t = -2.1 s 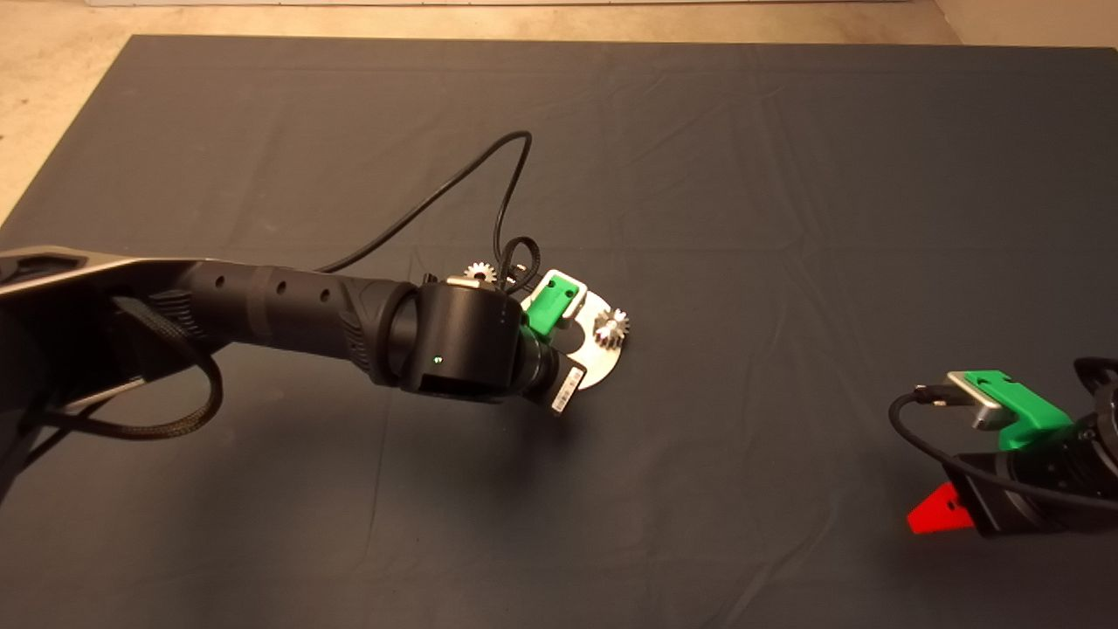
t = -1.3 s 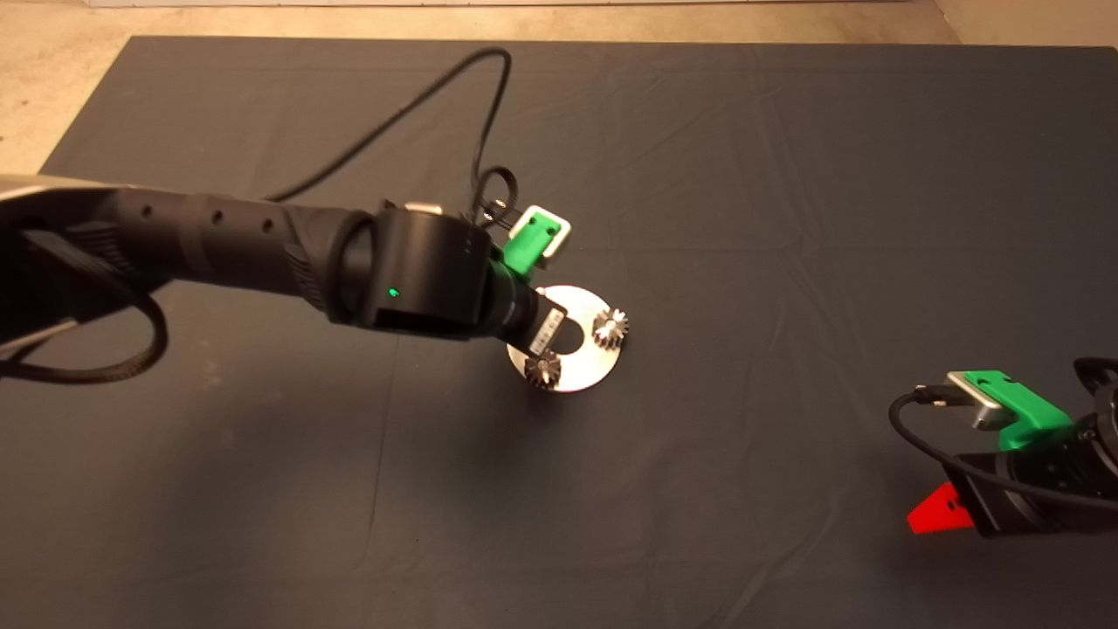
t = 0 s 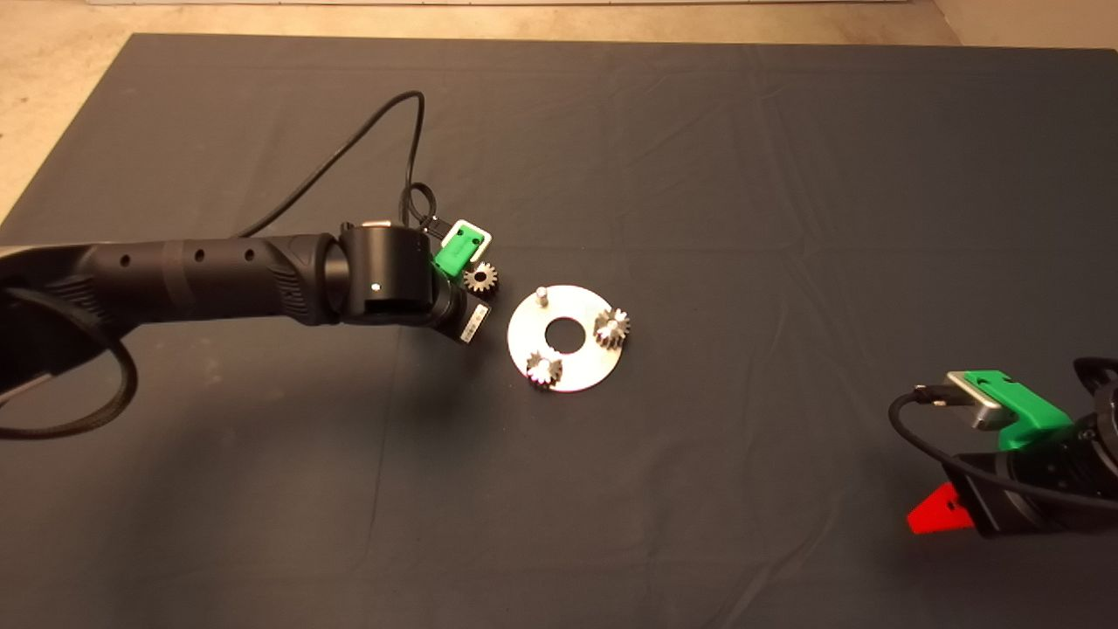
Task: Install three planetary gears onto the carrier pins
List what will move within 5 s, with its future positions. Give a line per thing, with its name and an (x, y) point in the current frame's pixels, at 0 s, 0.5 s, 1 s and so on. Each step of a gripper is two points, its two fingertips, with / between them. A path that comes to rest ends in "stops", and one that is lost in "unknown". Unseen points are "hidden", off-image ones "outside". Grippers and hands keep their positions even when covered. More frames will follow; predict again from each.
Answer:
robot's left gripper: (435, 301)/(469, 318) (436, 287)/(473, 307) (440, 276)/(478, 297) (443, 276)/(482, 298) (467, 272)/(504, 294) (462, 265)/(499, 286) (465, 262)/(498, 280) (468, 264)/(492, 278) (465, 250)/(487, 264) (479, 249)/(502, 263) (504, 264)/(526, 276)

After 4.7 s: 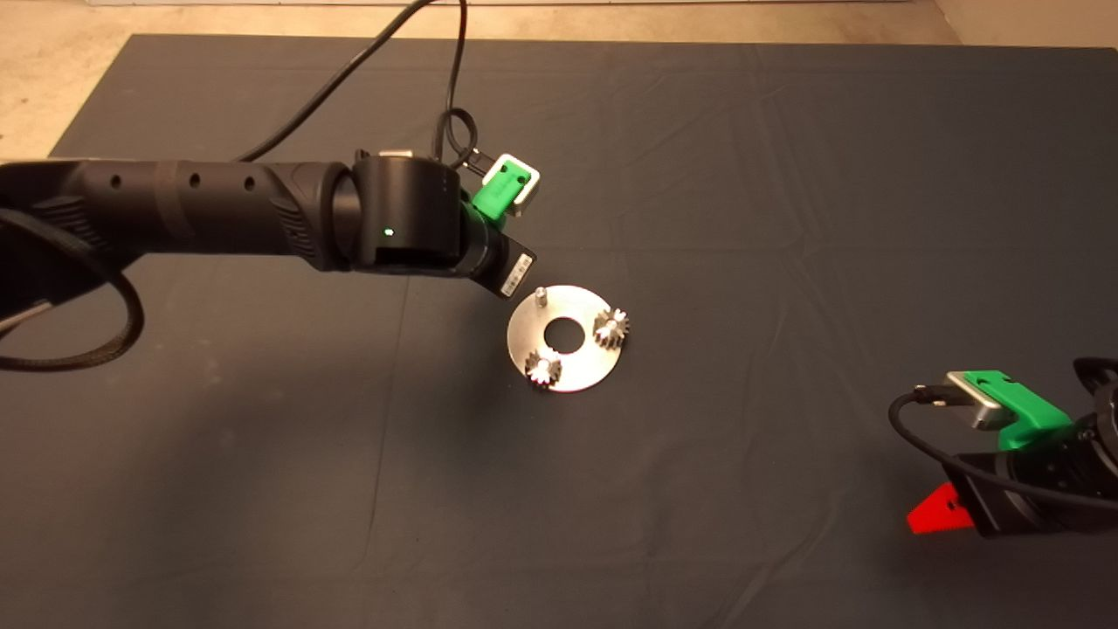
robot's left gripper: (488, 255)/(511, 268) (509, 269)/(531, 281) (517, 270)/(540, 282) (524, 263)/(546, 274) (531, 280)/(552, 292) (536, 274)/(557, 284) (541, 281)/(562, 291) (544, 289)/(565, 299) (542, 287)/(563, 298) (542, 287)/(562, 298) (541, 273)/(562, 284)

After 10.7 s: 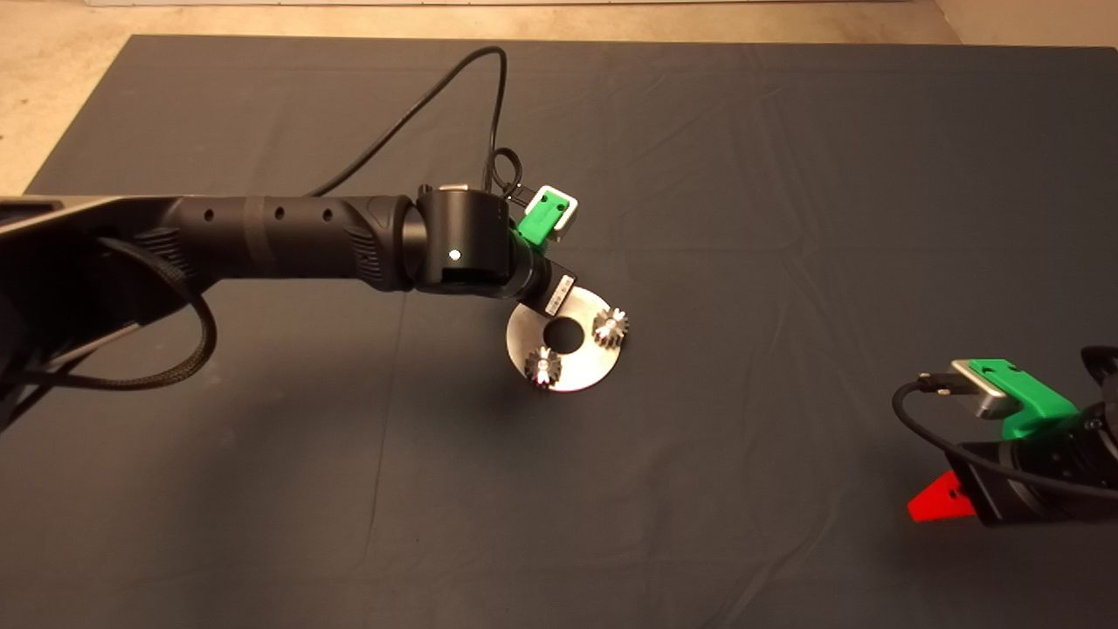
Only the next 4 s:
robot's left gripper: (523, 274)/(554, 290) (523, 274)/(554, 290) (527, 282)/(558, 298) (532, 283)/(560, 298) (513, 282)/(542, 297) (500, 265)/(535, 283) (356, 328)/(399, 342) (184, 393)/(237, 389) (230, 429)/(280, 423)
robot's right gripper: (918, 507)/(983, 504) (918, 507)/(983, 504) (918, 507)/(983, 504) (918, 507)/(983, 504) (918, 507)/(982, 504) (918, 506)/(983, 504) (916, 496)/(981, 493) (869, 451)/(930, 442) (863, 445)/(924, 435)

